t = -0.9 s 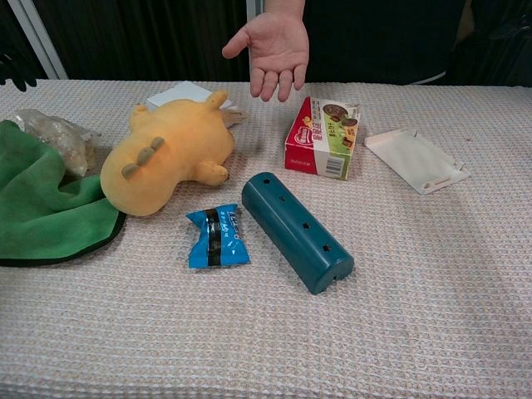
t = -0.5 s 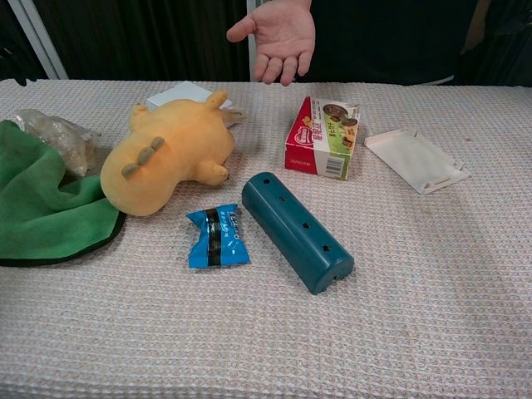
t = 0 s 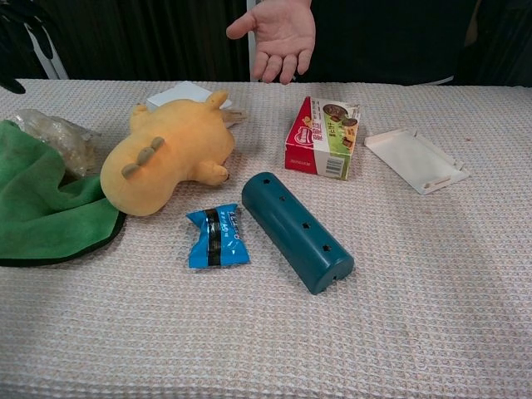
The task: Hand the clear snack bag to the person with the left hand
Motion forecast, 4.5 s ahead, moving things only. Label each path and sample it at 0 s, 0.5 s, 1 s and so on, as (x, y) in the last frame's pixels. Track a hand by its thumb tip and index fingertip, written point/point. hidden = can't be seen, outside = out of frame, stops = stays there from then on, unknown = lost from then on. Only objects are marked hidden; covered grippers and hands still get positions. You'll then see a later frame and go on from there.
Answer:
clear snack bag: (52, 146) (51, 147) (48, 150) (46, 152) (52, 145) (56, 57) (117, 8) (219, 20) (235, 32) (237, 32)
black robot hand: (23, 91)/(51, 57) (57, 121)/(63, 91) (54, 150)/(69, 116) (29, 156)/(49, 129) (42, 145)/(55, 119) outside outside (206, 16)/(220, 5) (209, 21)/(233, 5) outside
human hand: (228, 34)/(257, 78) (222, 35)/(250, 79) (219, 36)/(247, 79) (217, 36)/(243, 78) (214, 36)/(240, 77) (205, 34)/(229, 77) (196, 32)/(216, 75) (193, 30)/(207, 72) (199, 33)/(214, 78) (201, 32)/(216, 76)

